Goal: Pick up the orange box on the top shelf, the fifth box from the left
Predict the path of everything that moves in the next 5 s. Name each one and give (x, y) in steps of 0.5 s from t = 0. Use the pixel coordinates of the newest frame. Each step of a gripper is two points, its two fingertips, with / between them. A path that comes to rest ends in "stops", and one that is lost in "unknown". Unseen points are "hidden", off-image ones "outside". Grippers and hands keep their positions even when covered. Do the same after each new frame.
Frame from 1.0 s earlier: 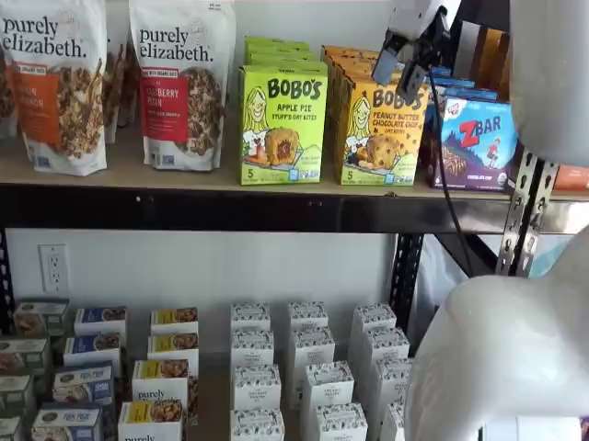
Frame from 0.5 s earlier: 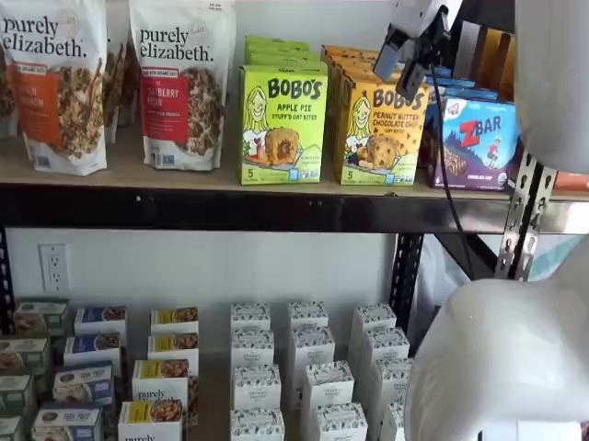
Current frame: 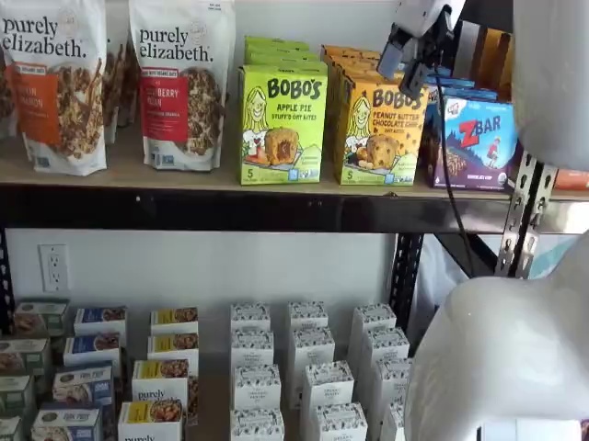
white gripper with black fingers: (385, 75)/(409, 96) (393, 65)/(414, 88) (400, 61)/(416, 86) (398, 62)/(412, 88) (392, 67)/(406, 95) (390, 77)/(407, 104) (395, 85)/(411, 113) (398, 89)/(414, 119) (399, 91)/(415, 121) (399, 93)/(412, 120) (399, 95)/(409, 120)

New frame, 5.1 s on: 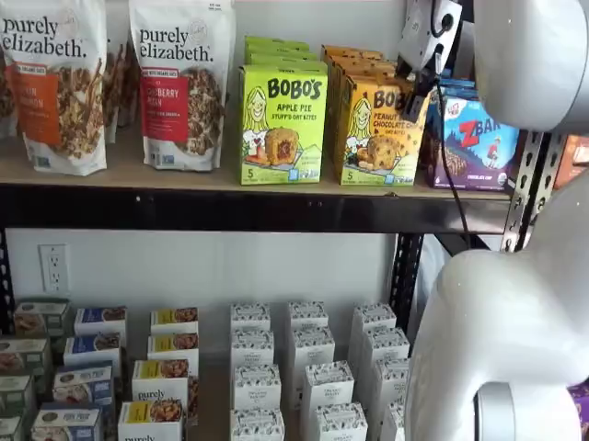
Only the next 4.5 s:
orange Bobo's oat bites box: (380, 130) (380, 130) (380, 130) (381, 130) (381, 130) (382, 130) (385, 129) (390, 129) (398, 136) (402, 143)
white gripper with black fingers: (399, 96)/(409, 119) (398, 96)/(408, 121) (397, 97)/(407, 121) (397, 98)/(405, 120) (397, 98)/(405, 119) (399, 96)/(407, 118) (402, 95)/(410, 117) (407, 94)/(415, 117) (414, 98)/(424, 123) (419, 104)/(428, 129)

